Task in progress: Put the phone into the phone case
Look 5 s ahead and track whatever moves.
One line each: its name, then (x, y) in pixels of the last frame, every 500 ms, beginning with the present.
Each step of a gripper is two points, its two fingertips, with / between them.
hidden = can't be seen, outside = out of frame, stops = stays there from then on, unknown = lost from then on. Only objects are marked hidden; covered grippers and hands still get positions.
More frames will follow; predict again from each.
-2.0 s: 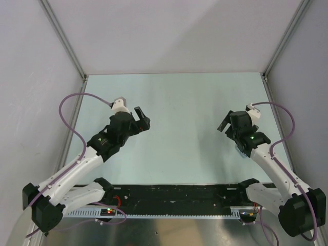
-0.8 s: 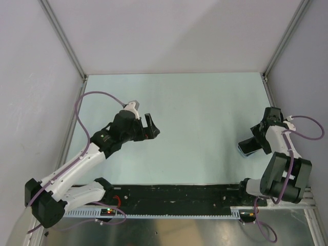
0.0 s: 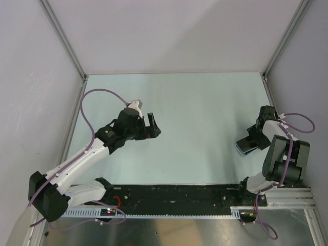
black phone: (249, 144) (236, 136) (222, 132) (222, 132) (222, 132) (216, 132) (192, 132) (176, 132) (173, 132) stops
phone with light blue case: (248, 146) (237, 138) (222, 133) stops
robot's left gripper: (144, 133)/(160, 131) (144, 134)/(160, 132) (144, 134)/(160, 131) (144, 134)/(160, 131) (149, 137)/(165, 135) (152, 136)/(168, 134) (150, 134)/(166, 132) (139, 133)/(155, 130) (138, 133)/(154, 129) (151, 129)/(167, 126) (160, 129)/(177, 127)
robot's right gripper: (252, 136)/(260, 147) (236, 127)/(247, 136) (218, 123)/(231, 130) (218, 123)/(232, 129) (219, 125)/(231, 129) (218, 124)/(231, 128) (195, 119)/(207, 122) (168, 127)/(181, 128) (176, 122)/(192, 124) (217, 126)/(234, 132) (215, 130)/(230, 135)

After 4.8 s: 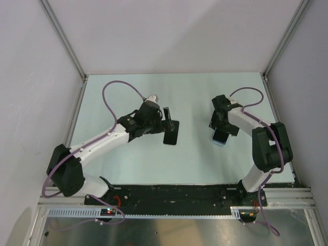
phone with light blue case: (222, 133) (222, 133) (234, 138) (245, 146) stops
pink phone case: hidden hidden hidden (222, 130) (222, 130) (220, 131) (196, 138) stops
robot's left gripper: (157, 129)/(173, 127) (171, 129)/(187, 129) (184, 130)/(201, 133) (200, 127)/(213, 130) (207, 129)/(216, 132) (212, 133)/(212, 133) (185, 141)/(185, 141) (167, 127)/(183, 132) (160, 127)/(175, 133) (162, 128)/(175, 136) (161, 127)/(173, 133)
robot's right gripper: (216, 129)/(232, 134) (216, 131)/(227, 135) (223, 125)/(235, 131) (242, 143)/(252, 152) (242, 143)/(253, 153) (240, 138)/(254, 150) (234, 128)/(249, 139) (220, 126)/(236, 134) (216, 122)/(231, 130) (209, 124)/(224, 130) (204, 125)/(219, 131)

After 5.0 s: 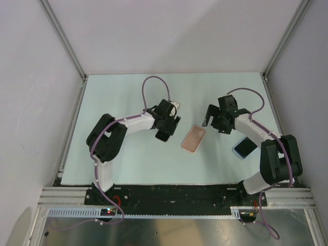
black phone: (168, 129) (166, 132) (173, 135) (184, 138) (192, 140) (191, 140) (193, 140) (193, 140) (192, 141) (192, 142) (191, 143)
robot's left gripper: (162, 127)/(173, 132) (161, 129)/(172, 134) (164, 134)/(174, 138) (180, 135)/(191, 140) (186, 138)/(197, 143) (186, 137)/(197, 143) (188, 136)/(202, 142) (174, 133)/(186, 136) (164, 155)/(171, 156) (171, 155)/(175, 156) (174, 154)/(177, 155)
robot's right gripper: (204, 125)/(219, 131) (202, 126)/(216, 132) (200, 127)/(214, 133) (204, 124)/(218, 131) (206, 124)/(219, 131) (205, 125)/(217, 132) (204, 126)/(217, 132) (203, 129)/(213, 133) (205, 132)/(211, 135) (206, 131)/(214, 134) (206, 130)/(209, 131)

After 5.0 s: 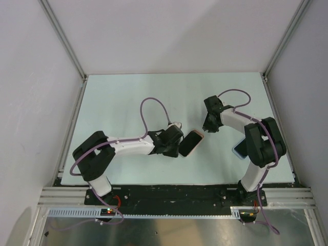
robot's left gripper: (174, 154)/(178, 155) (177, 153)/(181, 153) (179, 152)/(182, 153) (177, 153)/(180, 154) (174, 153)/(178, 154) (175, 149)/(179, 150) (168, 141)/(173, 140) (172, 145)/(176, 145) (174, 146)/(177, 146) stops
robot's right gripper: (206, 130)/(209, 131) (202, 131)/(205, 132) (202, 131)/(204, 132) (203, 134)/(205, 135) (205, 139)/(208, 141) (203, 136)/(209, 138) (202, 138)/(209, 141) (200, 141)/(206, 144) (199, 142)/(206, 144) stops

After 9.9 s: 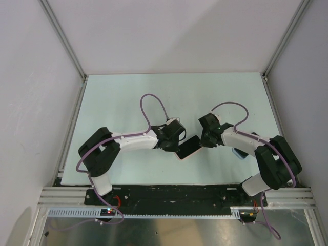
robot's left gripper: (175, 152)/(176, 152) (175, 152)/(177, 152) (176, 152)/(177, 152) (178, 145)/(180, 145) (181, 142)/(181, 142) (180, 144)/(180, 144) (175, 148)/(176, 148) (180, 147)/(183, 147) (181, 149)/(183, 149) stops
robot's right gripper: (201, 146)/(203, 146) (201, 145)/(203, 146) (199, 139)/(203, 140) (201, 137)/(204, 138) (203, 144)/(204, 144) (199, 138)/(200, 138) (198, 135)/(199, 136) (201, 140)/(204, 141) (198, 142)/(201, 143) (195, 143)/(198, 143) (195, 144)/(197, 145)

